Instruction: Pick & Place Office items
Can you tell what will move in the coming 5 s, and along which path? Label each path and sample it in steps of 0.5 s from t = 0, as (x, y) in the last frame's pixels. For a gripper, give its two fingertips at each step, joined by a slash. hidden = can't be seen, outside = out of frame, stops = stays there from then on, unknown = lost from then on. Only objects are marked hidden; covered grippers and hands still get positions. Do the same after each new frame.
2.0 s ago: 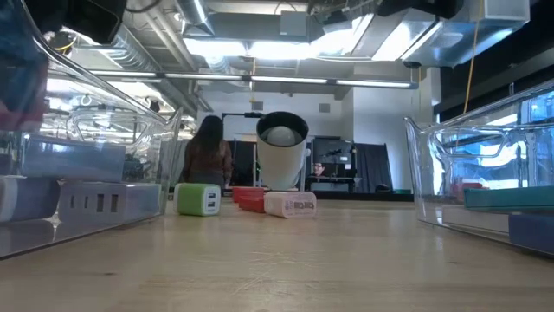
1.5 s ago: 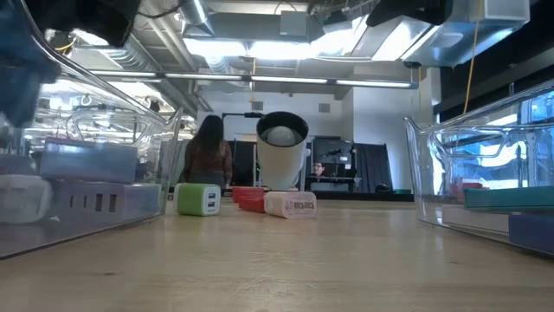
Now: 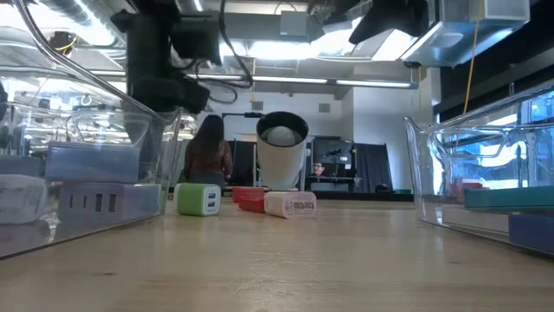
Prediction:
green and white USB charger: hidden hidden hidden hidden (154, 196) (168, 184) hidden hidden hidden hidden (7, 50)
robot's left gripper: (148, 167)/(153, 165) (143, 189)/(143, 190) (148, 184)/(149, 185) (146, 183)/(147, 185) (132, 197)/(131, 202) (143, 196)/(145, 198) (221, 92)/(227, 86) outside outside outside (26, 46)/(13, 12)
robot's right gripper: (339, 13)/(352, 43) (337, 19)/(348, 45) (338, 17)/(350, 45) (338, 17)/(350, 45) (338, 17)/(350, 45) (338, 17)/(350, 45) (338, 17)/(350, 45) (333, 18)/(346, 45) outside/(337, 30) outside/(336, 26) outside/(339, 24)

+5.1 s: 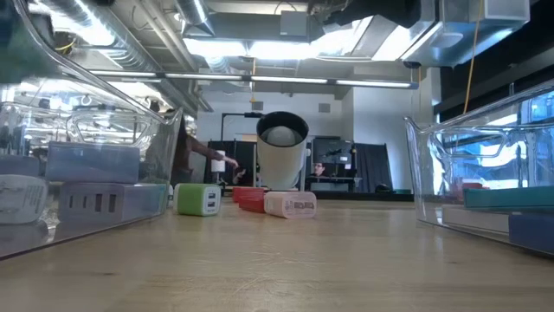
green and white USB charger: (7, 50) (19, 101) hidden hidden hidden hidden hidden hidden hidden hidden hidden
small red box: (255, 202) (255, 202) (255, 202) (255, 202) (255, 202) (255, 202) (255, 202) (256, 202) (261, 186) (267, 166) hidden
pink USB charger: (290, 205) (290, 205) (290, 205) (290, 205) (290, 205) (290, 205) (290, 205) (290, 205) (297, 205) (306, 206) (306, 206)
robot's left gripper: (8, 79)/outside (3, 133)/outside (29, 91)/(9, 38) (189, 44)/(193, 12) (200, 36)/(205, 8) outside outside outside outside outside (200, 2)/outside
robot's right gripper: outside/(339, 23) outside/(338, 23) outside/(336, 27) (309, 23)/(330, 51) (283, 89)/(313, 111) (258, 148)/(291, 165) (240, 185)/(268, 183) (249, 208)/(276, 204) (260, 216)/(277, 214) (260, 177)/(276, 179) (275, 38)/(288, 45)

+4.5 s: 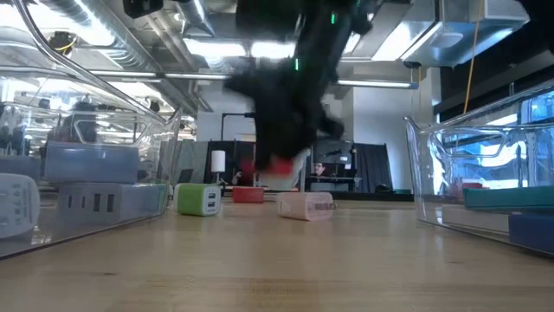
small red box: (267, 166) hidden hidden hidden hidden (549, 55) hidden hidden hidden hidden hidden
robot's left gripper: outside (200, 2)/outside (217, 16)/outside (228, 38)/(242, 19) (229, 38)/(240, 13) (227, 35)/(238, 8) (225, 31)/(235, 3) (217, 57)/(229, 34) (234, 122)/(249, 122) (248, 173)/(262, 176) (241, 198)/(255, 203)
robot's right gripper: (260, 177)/(276, 179) (275, 38)/(288, 45) outside outside outside/(524, 12) outside outside outside outside outside outside

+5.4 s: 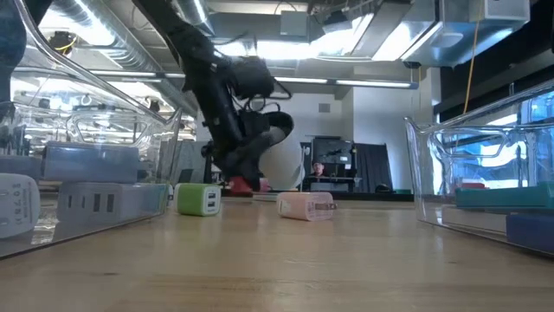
small red box: (248, 185) (270, 90) hidden hidden hidden hidden (58, 81) (26, 134) (0, 161) hidden hidden
robot's left gripper: (245, 188)/(255, 190) (265, 114)/(277, 108) outside outside outside outside (65, 125)/(55, 104) (64, 118)/(57, 86) (187, 74)/(200, 54) (188, 143)/(205, 141) (159, 178)/(168, 183)
robot's right gripper: outside outside (455, 23)/(464, 68) (384, 23)/(404, 55) (366, 16)/(386, 51) (349, 9)/(368, 45) (346, 15)/(365, 49) (345, 17)/(364, 50) stops

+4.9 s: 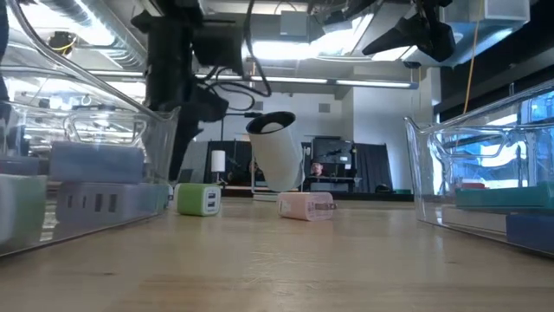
teal and white USB charger: (159, 195) (159, 195) (159, 195) (159, 195) (159, 195) (208, 151) (297, 23) hidden hidden hidden (12, 61)
robot's left gripper: (162, 175)/(172, 179) (156, 180)/(167, 183) (157, 182)/(174, 180) (147, 203)/(169, 201) (150, 204)/(162, 204) (212, 163)/(221, 157) (288, 14)/outside outside outside outside (35, 74)/(26, 46)
robot's right gripper: (345, 19)/(363, 54) (346, 20)/(363, 54) (346, 20)/(363, 54) (346, 20)/(363, 53) (346, 20)/(363, 53) (346, 19)/(363, 53) (356, 10)/(366, 50) (360, 4)/(369, 47) (360, 4)/(369, 47) (360, 4)/(369, 47) (356, 7)/(366, 48)

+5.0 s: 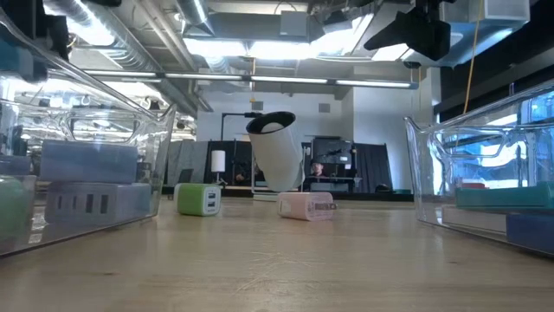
teal and white USB charger: (12, 61) (8, 100) (11, 163) (14, 192) stops
robot's left gripper: (35, 74)/(26, 46) (16, 122)/(2, 98) (57, 92)/(41, 48) (238, 42)/(245, 10) (260, 112)/(271, 90) (235, 159)/(246, 150) (200, 179)/(214, 180) (198, 181)/(216, 181) (195, 195)/(214, 196) (187, 197)/(209, 197) (173, 212)/(188, 216)

